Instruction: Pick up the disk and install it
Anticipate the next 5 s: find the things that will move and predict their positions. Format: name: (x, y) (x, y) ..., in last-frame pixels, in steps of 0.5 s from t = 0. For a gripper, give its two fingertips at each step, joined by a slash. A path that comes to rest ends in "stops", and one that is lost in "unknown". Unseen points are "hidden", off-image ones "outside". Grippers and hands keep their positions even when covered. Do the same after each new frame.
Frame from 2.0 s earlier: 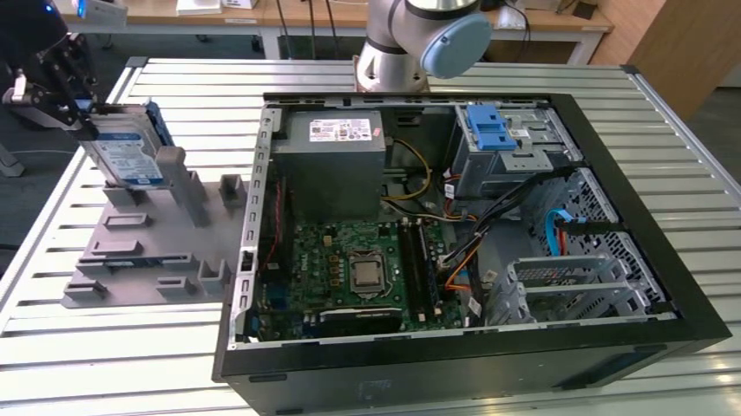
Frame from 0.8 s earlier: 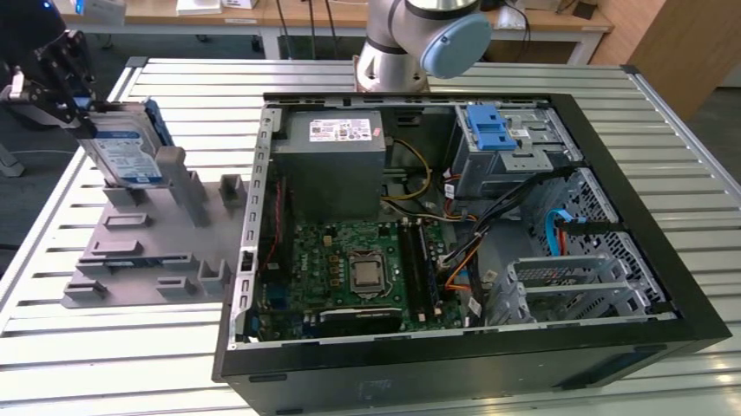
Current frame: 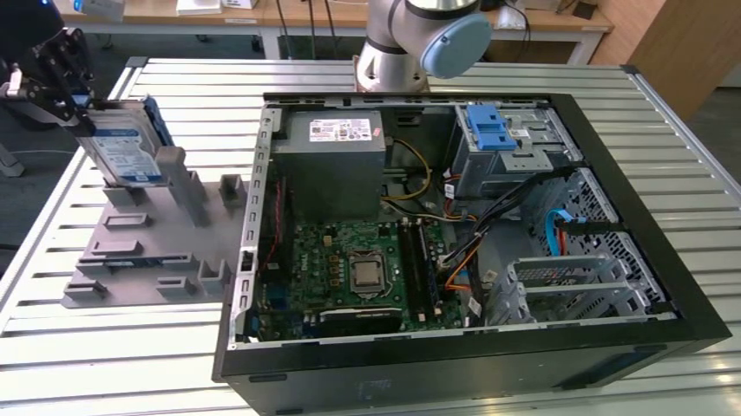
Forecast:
hard drive in blue caddy: (122, 143) (121, 141) (119, 139) (119, 137) (118, 136) (117, 135) (117, 133) (116, 132) stops
black robot gripper: (85, 135)/(89, 127) (84, 133)/(88, 125) (82, 131)/(87, 122) (81, 128)/(85, 120) (80, 127)/(84, 119) (79, 126)/(84, 118) (78, 124)/(83, 116) (77, 123)/(82, 115) (76, 122)/(80, 114) stops

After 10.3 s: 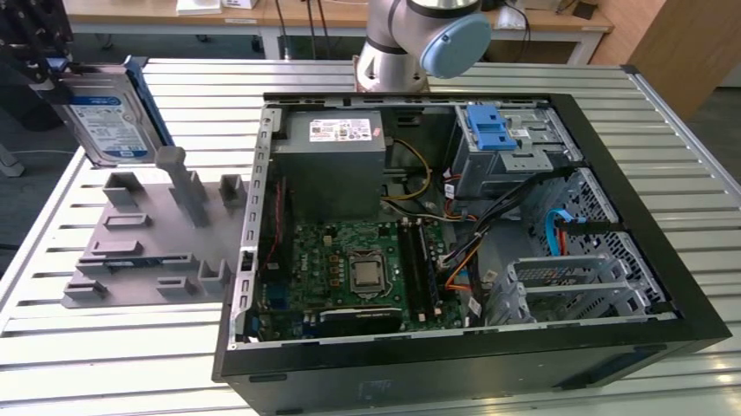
black robot gripper: (64, 104)/(68, 96) (62, 102)/(67, 94) (61, 99)/(65, 91) (60, 98)/(64, 90) (59, 97)/(64, 89) (58, 96)/(63, 88) stops

